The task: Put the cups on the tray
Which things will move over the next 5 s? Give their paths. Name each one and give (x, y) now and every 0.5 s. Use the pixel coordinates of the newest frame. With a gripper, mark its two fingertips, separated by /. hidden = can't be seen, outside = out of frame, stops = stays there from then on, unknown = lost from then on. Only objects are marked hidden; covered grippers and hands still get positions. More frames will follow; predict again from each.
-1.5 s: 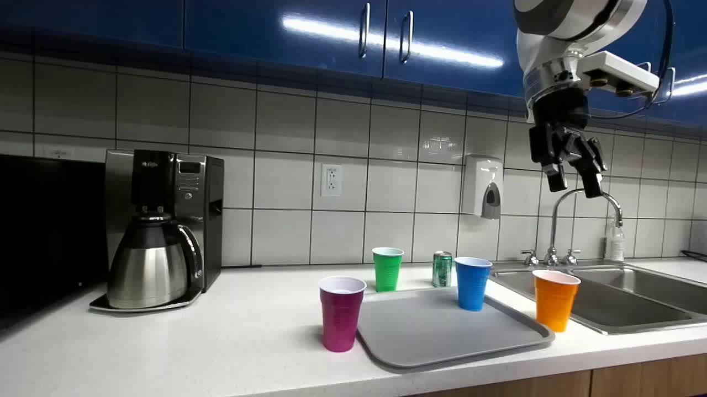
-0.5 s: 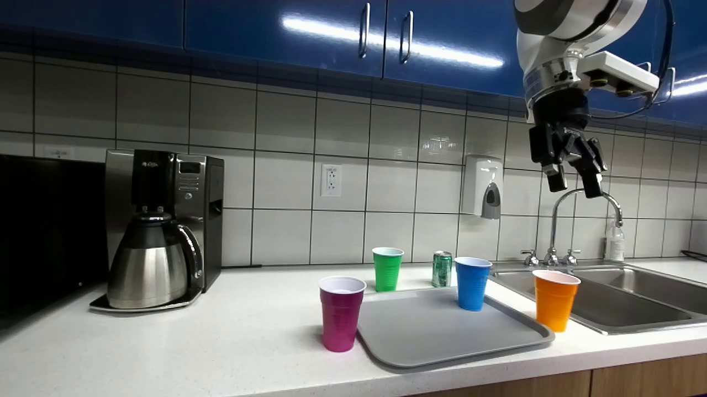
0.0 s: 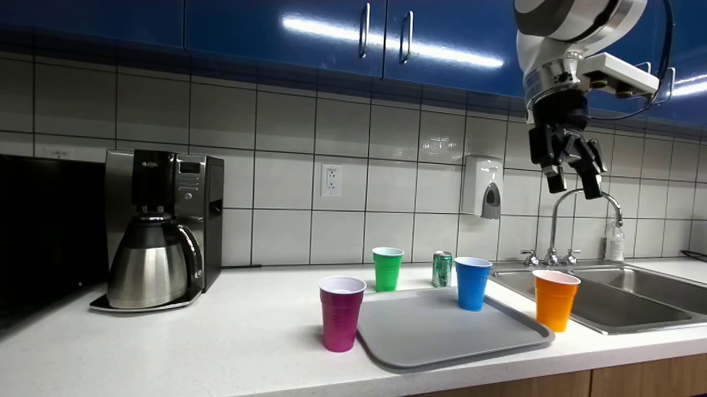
gripper: (591, 198)/(562, 192) (582, 215)/(553, 212) (562, 227)/(532, 226) (551, 243)/(523, 245) (549, 250)/(519, 253) (550, 256)/(521, 259) (554, 265)/(526, 269) (556, 272)/(528, 278) (557, 277)/(531, 283) stops

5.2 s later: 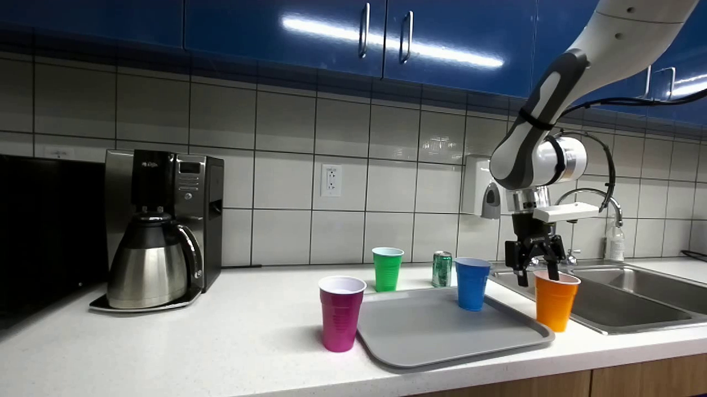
orange plastic cup: (556, 300) (556, 300) (556, 300) (556, 300) (556, 300) (556, 300) (556, 300) (556, 300) (556, 294) (556, 286) (556, 278)
gripper: (553, 279)/(526, 286) (553, 279)/(526, 286) (553, 279)/(526, 286) (553, 279)/(526, 286) (552, 281)/(526, 287) (546, 285)/(521, 293) (547, 289)/(522, 297) (547, 286)/(528, 294) (541, 291)/(536, 293) (543, 283)/(542, 283) (545, 270)/(545, 270)

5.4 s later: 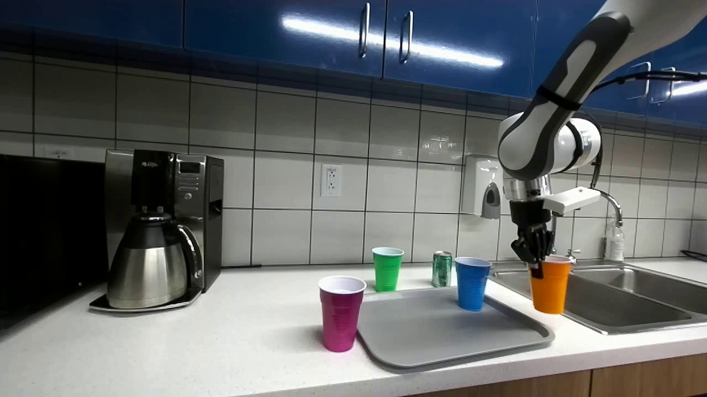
orange plastic cup: (550, 283) (531, 291) (526, 297) (521, 303) stops
gripper: (539, 277)/(538, 277) (522, 284)/(522, 284) (510, 290)/(510, 291) (507, 296)/(506, 297) (509, 290)/(503, 300) (507, 272)/(498, 286) (495, 258)/(485, 270) (475, 248)/(465, 260) (456, 253)/(447, 265) (434, 256)/(424, 267) (416, 256)/(406, 267)

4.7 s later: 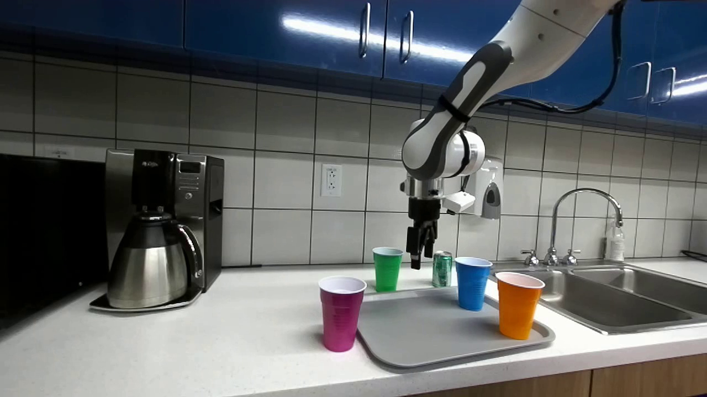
green plastic cup: (387, 269) (387, 269) (387, 269) (387, 269) (387, 269) (387, 268) (389, 265) (391, 259) (400, 253) (412, 262) (419, 276)
gripper: (427, 257)/(417, 269) (412, 253)/(402, 264) (400, 251)/(390, 262) (390, 254)/(380, 265) (386, 261)/(377, 272) (382, 265)/(378, 269) (383, 264)/(383, 265) (385, 254)/(385, 255) (394, 246)/(393, 246) (408, 256)/(407, 256) (413, 271)/(413, 272)

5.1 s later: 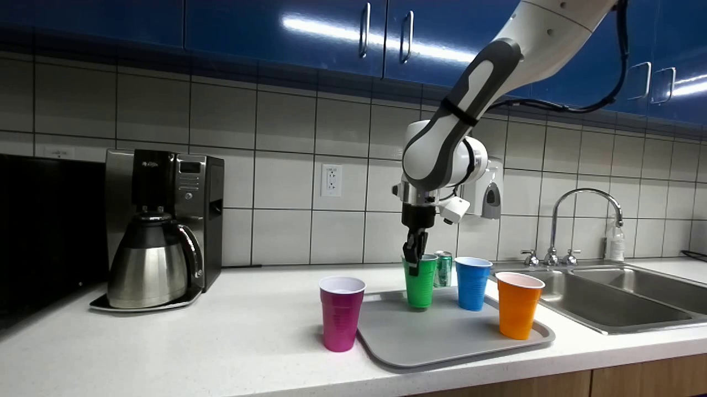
gripper: (414, 274)/(414, 275) (418, 277)/(416, 282) (424, 260)/(417, 272) (429, 242)/(420, 255) (431, 242)/(422, 255) (432, 242)/(422, 255) (432, 242)/(422, 255) (431, 243)/(421, 256) (422, 245)/(408, 261) (417, 244)/(400, 259) (419, 252)/(404, 267)

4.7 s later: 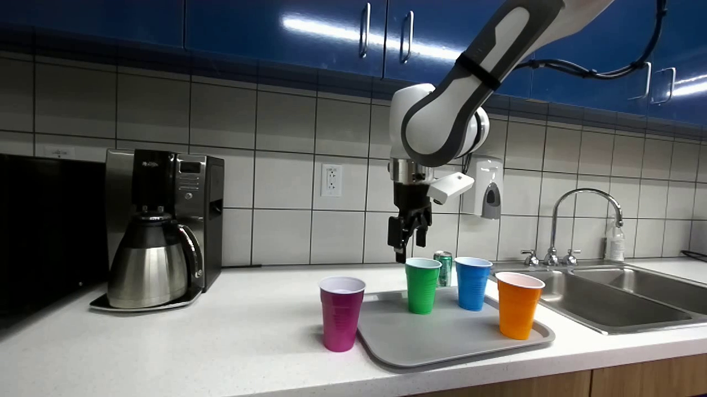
gripper: (419, 246)/(402, 262) (416, 255)/(402, 268) (409, 260)/(398, 269) (407, 263)/(395, 271) (404, 263)/(389, 272) (404, 265)/(387, 273) (404, 265)/(387, 273) (401, 265)/(381, 273) (387, 269)/(364, 277) (377, 271)/(352, 279) (369, 281)/(344, 290)

